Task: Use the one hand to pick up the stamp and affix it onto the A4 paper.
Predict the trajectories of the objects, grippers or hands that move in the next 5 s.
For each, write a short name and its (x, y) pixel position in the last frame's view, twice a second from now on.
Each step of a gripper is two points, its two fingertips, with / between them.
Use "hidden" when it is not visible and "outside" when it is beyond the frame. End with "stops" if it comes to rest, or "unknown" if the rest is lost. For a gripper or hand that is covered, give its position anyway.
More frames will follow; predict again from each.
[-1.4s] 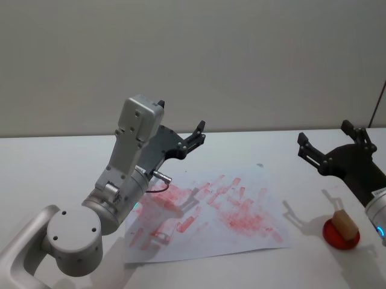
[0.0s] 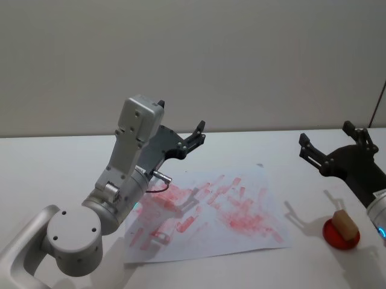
wooden stamp: (345, 225) (345, 225) (345, 225) (345, 225) (346, 223) (345, 221) (343, 221) (334, 203) (305, 173) (275, 170) (252, 185)
round red ink pad: (341, 234) (341, 234) (341, 234) (341, 234) (343, 231) (343, 227) (341, 224) (341, 224) (341, 225) hidden hidden
robot's right gripper: (303, 139)/(343, 127) (317, 165)/(359, 155) (326, 203)/(367, 193) (328, 231)/(368, 220) (331, 237)/(361, 227) (340, 236)/(351, 232) (341, 236)/(350, 233) (335, 220)/(343, 216) (306, 184)/(314, 179) (263, 175)/(270, 170) (241, 193)/(247, 188)

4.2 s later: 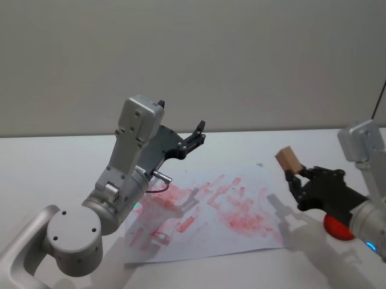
wooden stamp: (289, 161) (266, 176) (242, 191) (237, 199) (237, 206) (236, 201) (243, 171) (277, 150) (322, 172) (357, 205) (356, 211)
robot's right gripper: (290, 176)/(297, 171) (252, 179)/(258, 175) (239, 203)/(245, 198) (241, 219)/(247, 215) (241, 225)/(247, 221) (237, 222)/(243, 218) (239, 180)/(246, 176) (275, 156)/(283, 153) (323, 191)/(332, 189) (354, 218)/(363, 216) (354, 224)/(363, 223)

